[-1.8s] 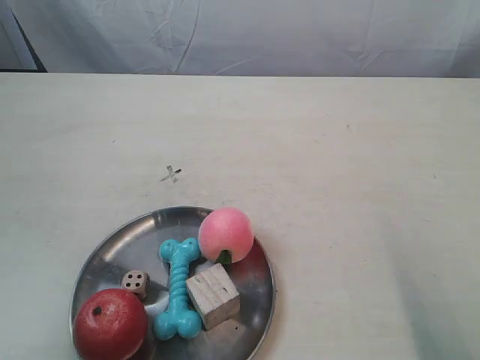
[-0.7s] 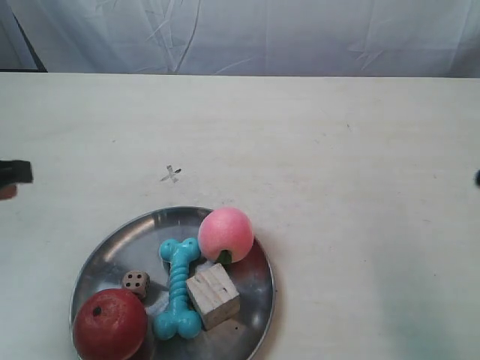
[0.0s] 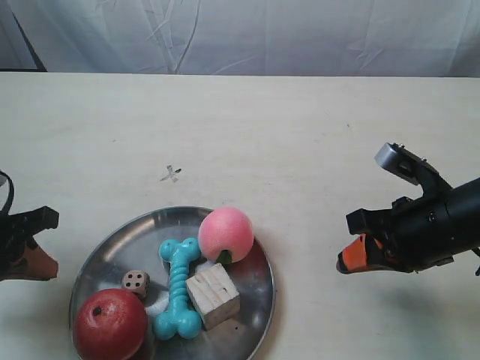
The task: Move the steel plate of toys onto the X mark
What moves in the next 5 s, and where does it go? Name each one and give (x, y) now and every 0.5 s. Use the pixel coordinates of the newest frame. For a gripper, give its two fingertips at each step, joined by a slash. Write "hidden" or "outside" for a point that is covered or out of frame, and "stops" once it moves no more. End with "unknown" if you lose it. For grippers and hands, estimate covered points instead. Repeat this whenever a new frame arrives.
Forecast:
steel plate of toys: (173, 290) (173, 290) (173, 290) (166, 289) (156, 272) (158, 229) (159, 187) (158, 179) (157, 180) (159, 182) (163, 184)
robot's left gripper: (56, 274)/(56, 274) (58, 290)/(82, 277) (66, 293)/(89, 280) (73, 295)/(97, 284) (78, 299)/(84, 296) (78, 256)/(85, 254) (99, 177)/(105, 175) (102, 173)/(108, 171) (97, 173)/(113, 166) (97, 173)/(113, 165) (52, 99)/(53, 99)
robot's right gripper: (342, 264)/(342, 264) (320, 280)/(340, 284) (282, 296)/(303, 301) (243, 297)/(262, 301) (247, 302)/(250, 302) (241, 261)/(244, 262) (232, 186)/(234, 187) (225, 183)/(228, 184) (225, 181)/(229, 182) (228, 188)/(252, 190) (273, 130)/(274, 130)

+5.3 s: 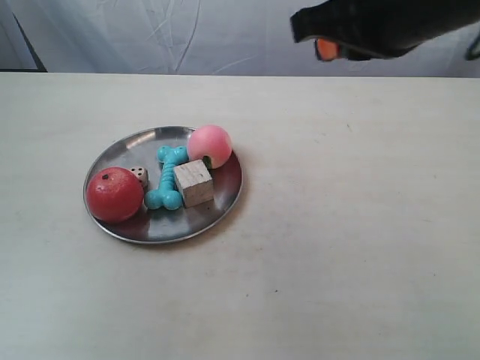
robot's right gripper: (322, 51)/(323, 51) outside outside outside outside outside stops

